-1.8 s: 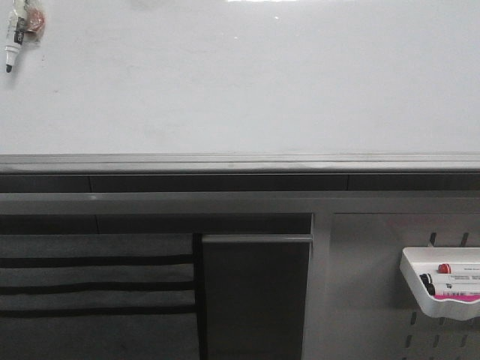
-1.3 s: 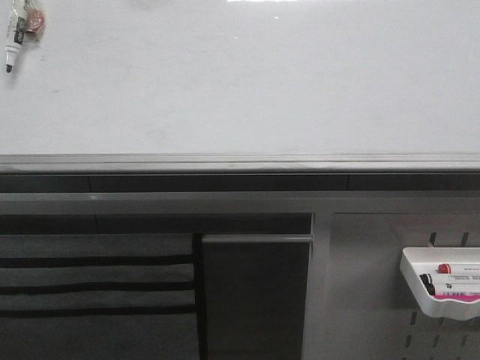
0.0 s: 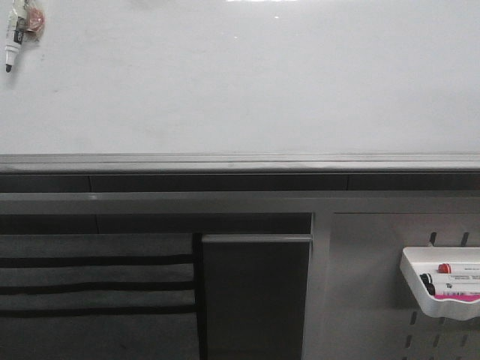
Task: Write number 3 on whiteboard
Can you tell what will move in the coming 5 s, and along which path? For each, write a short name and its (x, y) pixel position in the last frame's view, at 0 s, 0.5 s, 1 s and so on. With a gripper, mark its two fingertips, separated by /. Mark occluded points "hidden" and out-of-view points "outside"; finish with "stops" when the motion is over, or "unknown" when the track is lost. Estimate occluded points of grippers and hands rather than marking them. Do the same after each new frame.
black whiteboard marker with taped red magnet: (20, 29) (20, 29) (20, 29) (20, 29) (20, 29) (20, 29) (22, 29) (10, 12) hidden (27, 16) (118, 60)
left gripper: outside outside outside outside outside (40, 41)/(4, 25) (43, 47)/(15, 34) outside outside (7, 43)/(0, 22) (73, 138)/(69, 64)
right gripper: outside outside outside outside (405, 43)/(449, 61) (365, 45)/(411, 61) (365, 45)/(411, 61) (365, 35)/(411, 54) (375, 18)/(417, 39) (414, 75)/(450, 84) (438, 26)/(459, 27)

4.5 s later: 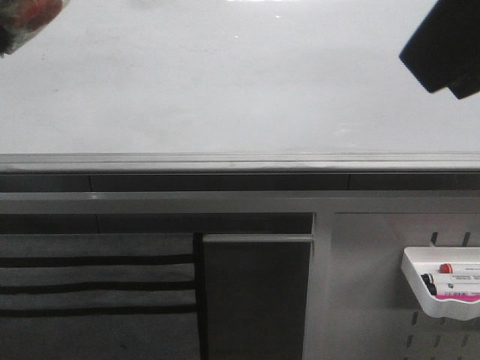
black whiteboard marker with taped red magnet: (27, 16) (119, 60) (124, 53) (128, 49) (130, 47) (141, 40) (156, 40) (288, 31) (343, 27) (307, 30) (271, 32)
left gripper: (7, 43)/(0, 22) (73, 138)/(69, 64) (85, 130)/(82, 54) (92, 124)/(91, 48) (96, 122)/(93, 46) (107, 114)/(103, 38) (121, 101)/(122, 31) outside outside outside outside
right gripper: (414, 75)/(450, 84) (438, 25)/(459, 27) (293, 37)/(334, 20) (198, 29)/(238, 16) (183, 11)/(205, 20) (180, 16)/(198, 21) (191, 20)/(204, 22) (318, 14)/(333, 18) (368, 11)/(384, 16) (326, 11)/(342, 17) (285, 12)/(300, 19)

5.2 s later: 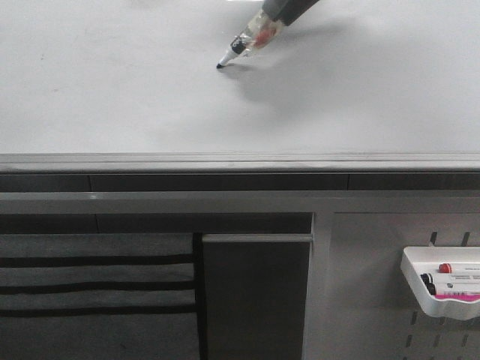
black whiteboard marker with taped red magnet: (257, 33) (251, 55) (246, 77) (240, 99) (219, 51) (214, 11) (217, 11) (216, 11) (214, 14) (163, 26) (79, 43)
left gripper: outside outside outside outside outside (77, 50)/(65, 14) (194, 77)/(171, 23) (214, 54)/(196, 17) (207, 57)/(192, 18) (155, 67)/(146, 30) (74, 82)/(71, 49)
right gripper: (269, 12)/(283, 20) (262, 33)/(277, 40) (256, 55)/(270, 60) (249, 76)/(264, 81) (233, 55)/(249, 61) outside outside outside outside outside outside

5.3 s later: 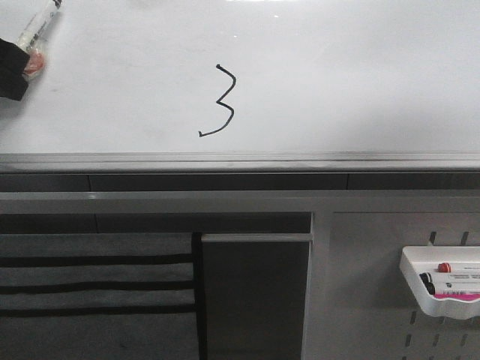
left gripper: (24, 92)/(25, 60) (27, 88)/(21, 52) (29, 81)/(13, 38) outside outside outside outside outside outside outside outside

